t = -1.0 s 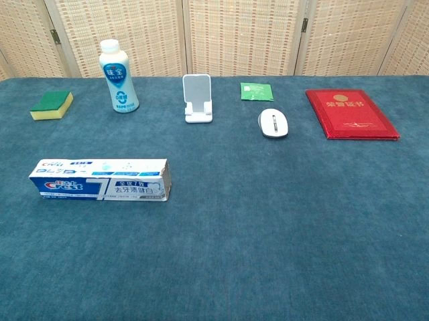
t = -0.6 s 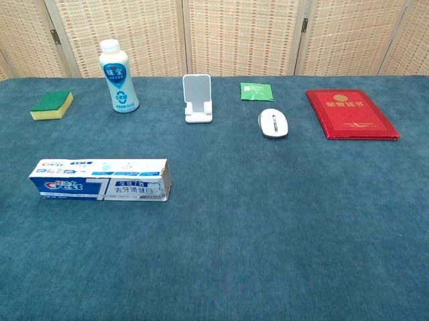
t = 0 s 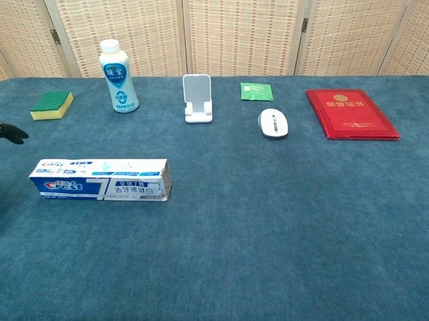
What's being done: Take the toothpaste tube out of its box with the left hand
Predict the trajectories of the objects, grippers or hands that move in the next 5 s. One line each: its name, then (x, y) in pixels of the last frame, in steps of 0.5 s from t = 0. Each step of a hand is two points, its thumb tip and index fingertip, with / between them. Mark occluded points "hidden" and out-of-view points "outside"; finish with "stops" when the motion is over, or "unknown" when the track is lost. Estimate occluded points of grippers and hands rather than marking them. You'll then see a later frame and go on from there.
blue and white toothpaste box: (101, 179) (101, 179) (101, 179) (103, 178) (105, 174) (109, 160) (107, 132) (90, 88) (86, 58) (95, 111) (99, 160)
toothpaste tube with white cap: hidden hidden hidden hidden hidden hidden (133, 157) (143, 149) (143, 159) (145, 162) (145, 162)
left robot hand: (0, 185)/(28, 136) (32, 193)/(57, 154) (48, 187)/(67, 156) (55, 180)/(64, 162) (55, 173)/(64, 153) (59, 150)/(71, 129) (59, 110)/(76, 90) (45, 57)/(68, 38) outside (47, 1)/(70, 0) (29, 40)/(59, 12)

